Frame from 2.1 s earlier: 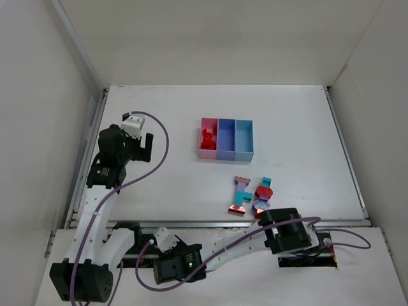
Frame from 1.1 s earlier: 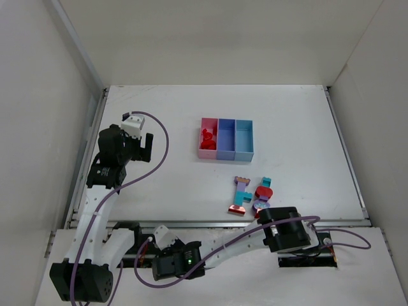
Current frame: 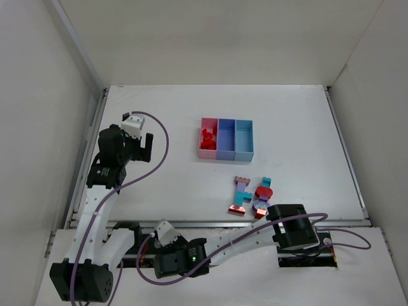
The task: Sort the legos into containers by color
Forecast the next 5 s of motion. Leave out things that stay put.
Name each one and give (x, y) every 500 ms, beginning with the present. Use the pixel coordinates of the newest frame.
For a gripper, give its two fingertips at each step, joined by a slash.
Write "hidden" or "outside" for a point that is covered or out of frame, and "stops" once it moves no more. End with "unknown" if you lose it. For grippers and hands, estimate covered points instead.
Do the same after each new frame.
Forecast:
robot's left gripper: (128, 140)/(150, 146) (128, 140)/(150, 146) (128, 140)/(150, 146) (128, 140)/(150, 146) (128, 140)/(150, 146) (128, 140)/(150, 146) (128, 141)/(150, 147) (118, 108)/(141, 114) (131, 106)/(150, 113) (156, 121)/(173, 131) (163, 129)/(181, 139)
robot's right gripper: (178, 250)/(179, 248) (176, 253)/(183, 244) (174, 252)/(178, 247) (174, 250)/(176, 248) (176, 247)/(178, 244) (182, 231)/(184, 229) (195, 180)/(197, 179) (225, 131)/(227, 131) (213, 125)/(215, 125) (209, 134)/(211, 133) (207, 134)/(209, 134)

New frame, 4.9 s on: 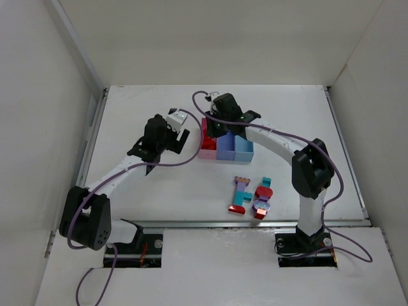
small teal brick: (266, 182) (266, 182) (266, 182) (266, 182) (266, 182) (266, 182) (265, 182) (263, 180) (262, 168) (239, 127) (224, 119)
red oval brick with flower print: (264, 192) (264, 192) (264, 192) (264, 192) (264, 192) (264, 192) (263, 192) (261, 189) (261, 178) (239, 140) (224, 132)
small purple brick: (263, 199) (263, 199) (263, 199) (263, 199) (263, 199) (263, 199) (262, 199) (261, 196) (261, 185) (239, 148) (223, 141)
purple oval brick with teal print: (261, 206) (261, 206) (261, 206) (261, 206) (261, 206) (261, 206) (261, 206) (260, 203) (261, 193) (237, 156) (222, 149)
red curved brick: (260, 214) (260, 214) (260, 214) (260, 214) (260, 214) (260, 214) (260, 214) (259, 212) (260, 201) (236, 164) (220, 156)
robot's left gripper: (164, 129)/(181, 139) (167, 136)/(184, 145) (168, 136)/(185, 145) (167, 137)/(185, 145) (168, 139)/(186, 149) (169, 140)/(188, 150) (168, 140)/(187, 150) (168, 140)/(186, 150) (175, 132)/(192, 146) (204, 112)/(216, 134) (210, 118)/(222, 138)
robot's right gripper: (207, 134)/(209, 133) (206, 138)/(208, 137) (202, 136)/(209, 134) (205, 136)/(217, 133) (238, 165)/(258, 164) (254, 179)/(274, 183) (258, 177)/(269, 180) (259, 181)/(267, 182) (258, 165)/(265, 166) (238, 123)/(246, 124) (223, 116)/(231, 117)

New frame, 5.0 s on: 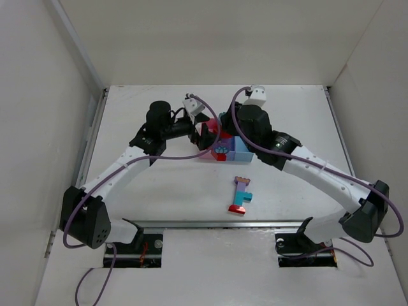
small teal brick: (224, 119) (221, 120) (220, 118) (234, 123) (243, 135) (240, 146) stops
red oval brick with flower print: (224, 132) (219, 133) (218, 132) (215, 132) (212, 131) (210, 129) (208, 124) stops
small purple brick: (222, 141) (218, 143) (217, 143) (213, 141) (209, 140) (208, 139) (207, 133) hidden (207, 134) hidden hidden
purple oval brick with teal print: (221, 149) (217, 150) (216, 150) (212, 148) (208, 147) (206, 146) (207, 140) (206, 138) (207, 149) (214, 176) (216, 182)
red curved brick: (219, 156) (216, 159) (215, 157) (210, 155) (206, 154) (205, 152) (208, 147) (206, 146) (209, 155) (218, 182) (222, 179)
robot's left gripper: (210, 118)/(222, 138) (215, 122)/(222, 134) (216, 126)/(220, 132) (210, 127)/(215, 133) (208, 126)/(213, 131) (207, 125)/(212, 130) (205, 119)/(211, 123) (204, 117)/(210, 121) (204, 117)/(210, 120) (203, 117)/(209, 120) (207, 120)/(213, 123)
robot's right gripper: (223, 116)/(231, 117) (218, 119)/(226, 119) (218, 117)/(226, 118) (238, 107)/(246, 109) (236, 130)/(247, 131) (229, 129)/(247, 128) (209, 133)/(225, 125) (201, 137)/(216, 130) (205, 132)/(211, 130) (205, 133)/(212, 131) (212, 137)/(218, 135)

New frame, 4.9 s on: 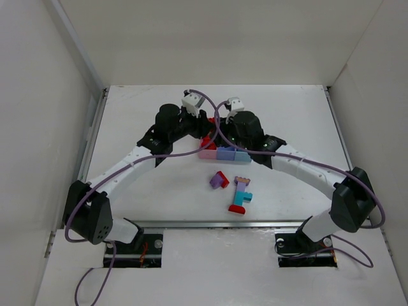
red oval brick with flower print: (210, 125) (206, 112) (205, 114) (208, 128) (208, 139) (208, 142) (208, 142) (208, 142) hidden hidden hidden
purple oval brick with teal print: (216, 182) (216, 182) (216, 182) (216, 182) (216, 182) hidden (208, 178) (207, 176) (206, 174) (205, 173) hidden
red curved brick: (222, 179) (222, 179) (222, 179) (222, 179) (222, 179) (222, 179) (217, 183) (211, 182) (209, 180) (211, 179) (213, 176)
robot's left gripper: (207, 119)/(213, 123) (202, 113)/(208, 116) (198, 113)/(205, 116) (201, 123)/(209, 127) (199, 122)/(213, 129) (181, 129)/(194, 135) (177, 140)/(191, 146) (182, 144)/(194, 154) (183, 145)/(193, 156) (173, 150)/(186, 157) (171, 151)/(184, 157)
robot's right gripper: (211, 136)/(217, 134) (221, 152)/(228, 150) (224, 145)/(231, 143) (224, 146)/(239, 143) (226, 141)/(243, 136) (209, 187)/(221, 175) (211, 187)/(219, 180) (213, 183)/(216, 180) (205, 181)/(217, 171) (199, 177)/(211, 167) (204, 176)/(210, 171)

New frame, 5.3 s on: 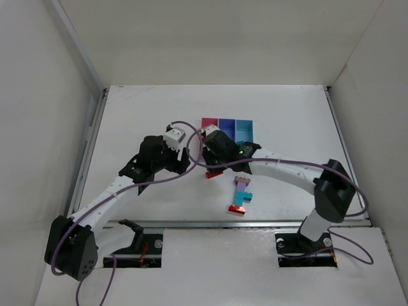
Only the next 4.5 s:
purple oval brick with teal print: hidden hidden hidden (201, 138) (211, 127) (222, 120) (225, 132) stops
red curved brick: (214, 174) (208, 152) (203, 150) (199, 148) (199, 147) (198, 146) (201, 138) (204, 133) (208, 132) (208, 132)
robot's left gripper: (175, 154)/(190, 162) (189, 148)/(203, 165) (193, 142)/(206, 160) (198, 145)/(202, 150) (196, 141)/(201, 146) (191, 146)/(196, 151) (190, 140)/(196, 144) (195, 131)/(201, 136) (200, 128)/(206, 134) (196, 121)/(211, 136)
robot's right gripper: (208, 168)/(215, 164) (208, 144)/(217, 143) (203, 143)/(211, 141) (200, 141)/(207, 139) (203, 132)/(211, 130) (220, 119)/(227, 119) (223, 131)/(233, 131) (220, 129)/(238, 130) (230, 127)/(249, 128) (239, 143)/(261, 142)

